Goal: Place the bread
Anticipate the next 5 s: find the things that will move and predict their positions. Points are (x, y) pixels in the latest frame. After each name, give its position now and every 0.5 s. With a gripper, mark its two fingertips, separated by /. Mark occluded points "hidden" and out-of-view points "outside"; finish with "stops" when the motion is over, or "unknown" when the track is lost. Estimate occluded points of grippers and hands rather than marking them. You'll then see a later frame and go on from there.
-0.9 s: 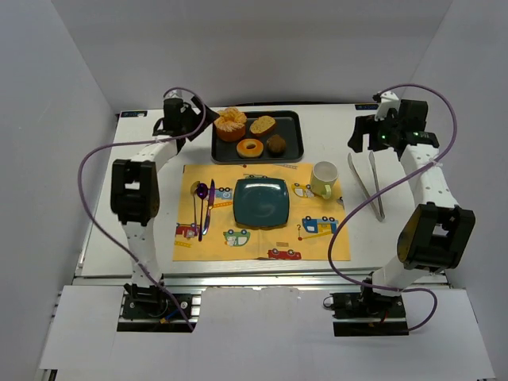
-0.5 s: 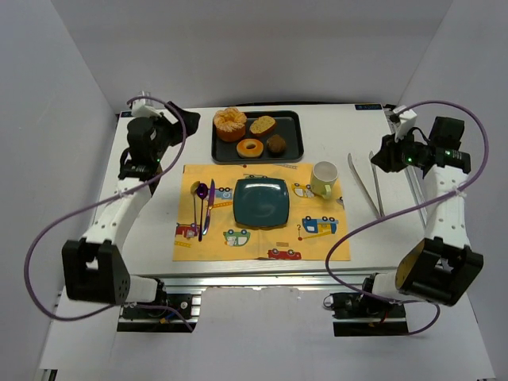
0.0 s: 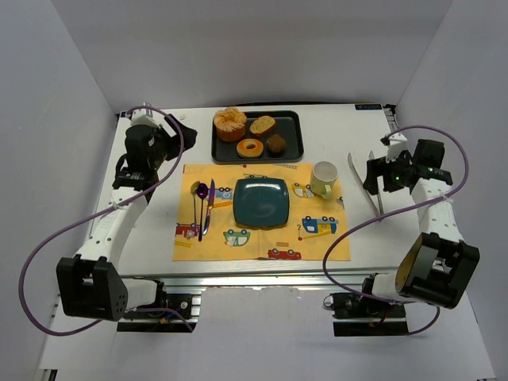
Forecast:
orange bagel: (250, 148) (250, 148) (250, 148) (250, 148) (250, 148) (250, 148) (250, 148) (250, 148) (248, 150) (247, 169) (254, 198)
metal tongs: (369, 186) (369, 186) (367, 179) (327, 115) (286, 131) (279, 143) (275, 150) (275, 149) (275, 152) (285, 172) (289, 197)
robot's left gripper: (173, 141)/(194, 130) (166, 142)/(187, 129) (166, 149)/(187, 137) (165, 149)/(186, 136) (159, 150)/(179, 136) (160, 155)/(180, 141) (159, 157)/(179, 143) (157, 159)/(177, 145) stops
robot's right gripper: (363, 186)/(386, 179) (364, 199)/(383, 194) (368, 188)/(368, 188) (336, 131)/(341, 126) (289, 139)/(292, 131) (280, 157)/(282, 148) (280, 156)/(282, 147) (280, 156)/(282, 145) (279, 153)/(280, 148) (291, 175)/(292, 170) (301, 216)/(301, 206)

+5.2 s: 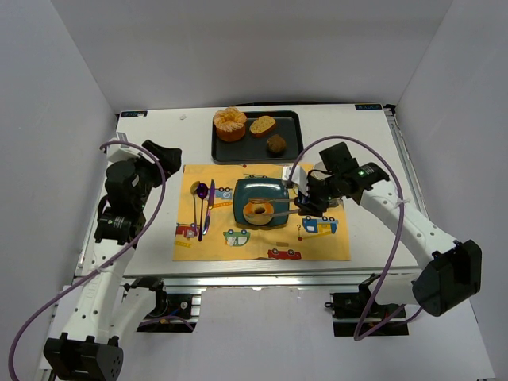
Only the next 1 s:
metal tongs: (291, 209) (330, 186) (372, 183)
robot's left gripper: (158, 162)/(178, 148) (189, 160)/(190, 159) (214, 181)/(228, 177)
robot's right gripper: (298, 214)/(299, 201) (362, 157)/(365, 156) (360, 195)/(383, 196)

